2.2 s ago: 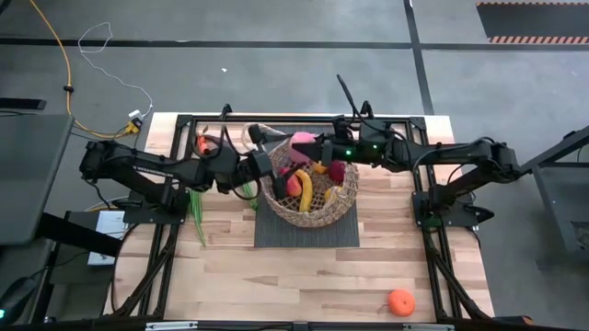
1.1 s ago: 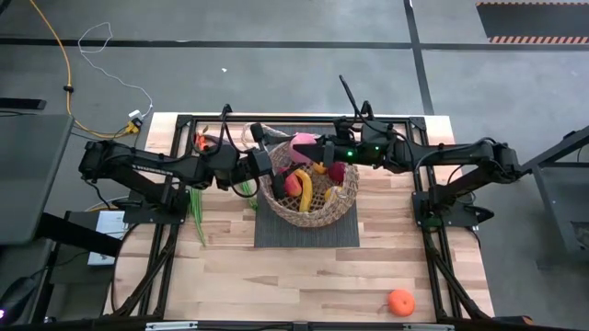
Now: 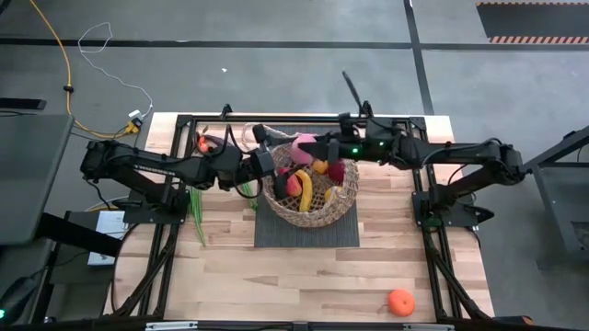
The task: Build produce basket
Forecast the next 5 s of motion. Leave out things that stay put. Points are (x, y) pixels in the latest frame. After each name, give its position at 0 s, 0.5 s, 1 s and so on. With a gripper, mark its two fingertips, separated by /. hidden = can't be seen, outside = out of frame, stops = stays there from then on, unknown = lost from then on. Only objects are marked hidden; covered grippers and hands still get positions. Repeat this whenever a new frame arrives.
pink peach: (305, 149) (289, 156) (291, 159) (293, 162) (304, 168) (317, 175) (321, 179) stops
robot's left gripper: (299, 139)/(306, 160) (286, 145)/(289, 166) (276, 147)/(275, 164) (279, 150)/(279, 167) (309, 159)/(315, 172) (314, 169)/(324, 177) (315, 173)/(327, 180) (318, 174)/(328, 183) (318, 173)/(331, 184) (324, 176)/(337, 181) (318, 169)/(334, 174)
robot's right gripper: (298, 146)/(302, 142) (337, 137)/(342, 121) (361, 162)/(362, 138) (371, 169)/(369, 144) (369, 170)/(367, 145) (369, 171)/(367, 147) (360, 170)/(361, 146) stops

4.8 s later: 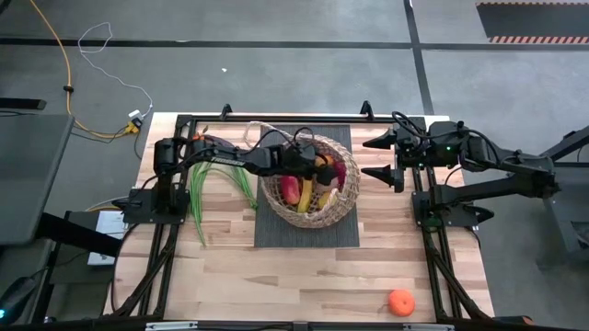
robot's left gripper: (322, 170)/(337, 175) (311, 169)/(328, 177) (306, 160)/(321, 173) (251, 144)/(259, 167) (217, 141)/(220, 162) (213, 138)/(216, 160) (213, 137)/(217, 161) (213, 138)/(217, 160) (215, 142)/(217, 164) stops
robot's right gripper: (361, 169)/(362, 146) (361, 170)/(362, 146) (361, 170)/(362, 146) (361, 166)/(362, 146) (359, 160)/(362, 142) (359, 162)/(361, 139) (358, 162)/(361, 138) (361, 183)/(364, 165) (385, 265)/(406, 255) (391, 306)/(417, 299) (391, 309)/(416, 301)

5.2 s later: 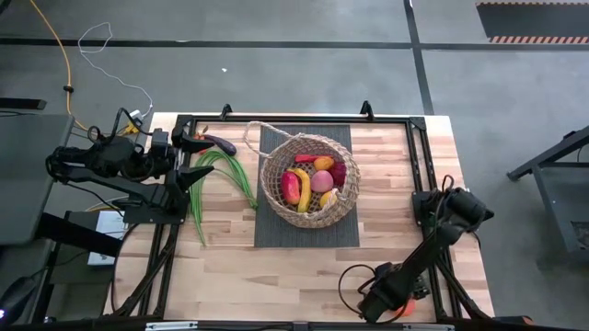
orange: (401, 303) (402, 303) (352, 270) (330, 237) (317, 204) (303, 171) (302, 178) (302, 184) (303, 189) stops
robot's left gripper: (216, 145)/(215, 168) (215, 144)/(215, 167) (216, 146)/(215, 169) (218, 149)/(217, 172) (232, 153)/(230, 178) (228, 150)/(225, 171) (220, 144)/(218, 165) stops
robot's right gripper: (391, 307)/(415, 299) (393, 307)/(413, 299) (344, 282)/(359, 273) (298, 203)/(302, 185) (303, 185)/(300, 166) (299, 180)/(300, 161) (277, 184)/(281, 169) (267, 179)/(286, 174) (290, 182)/(310, 181) (293, 189)/(312, 185) (293, 191)/(312, 187)

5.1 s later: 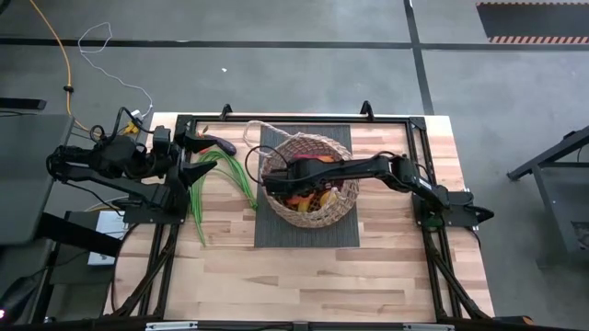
orange: (305, 191) (304, 191) (306, 197) (309, 202) (311, 207) stops
robot's left gripper: (219, 142)/(218, 163) (219, 142)/(218, 163) (219, 143)/(218, 164) (220, 145)/(219, 168) (226, 144)/(228, 167) (228, 144)/(233, 168) (227, 138)/(235, 159) (225, 123)/(233, 144) (227, 133)/(225, 153) (227, 136)/(225, 153) (229, 137)/(228, 149)
robot's right gripper: (293, 191)/(312, 187) (291, 190)/(313, 183) (288, 179)/(310, 167) (309, 169)/(323, 146) (350, 146)/(360, 129) (361, 134)/(372, 125) (339, 166)/(345, 145) stops

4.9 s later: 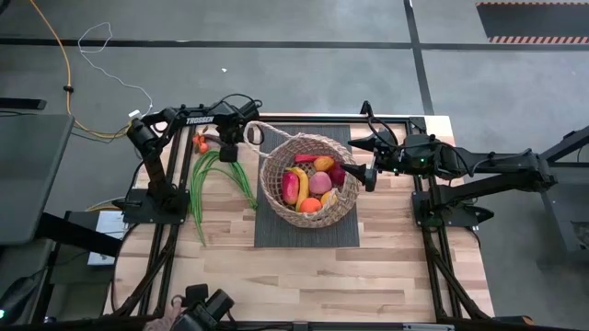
purple eggplant: (220, 144) (222, 141) (234, 104) (240, 120) (258, 141) (276, 156) (293, 169) (306, 178) (313, 187) (311, 193) (309, 192)
robot's left gripper: (229, 136)/(228, 150) (230, 137)/(230, 143) (238, 88)/(242, 94) (230, 100)/(231, 108) (250, 130)/(249, 138) (258, 137)/(257, 145) (295, 168)/(295, 176) (315, 173)/(316, 180) (322, 179)/(326, 183) (321, 184)/(326, 189) (320, 175)/(329, 183)

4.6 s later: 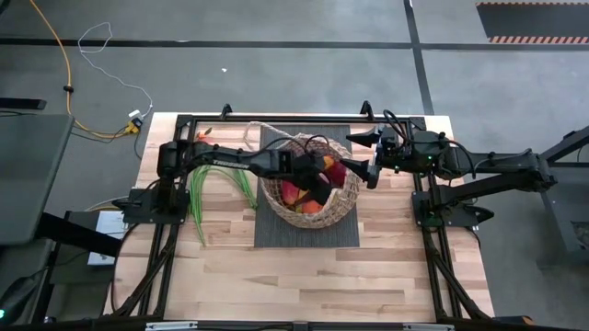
robot's left gripper: (321, 183)/(326, 189) (319, 171)/(328, 180) (283, 162)/(292, 175) (234, 183)/(238, 200) (248, 191)/(240, 206) (253, 189)/(246, 200) (254, 192)/(249, 199) (252, 197)/(251, 198) (236, 210)/(236, 211) (239, 220)/(237, 222) (243, 216)/(233, 227)

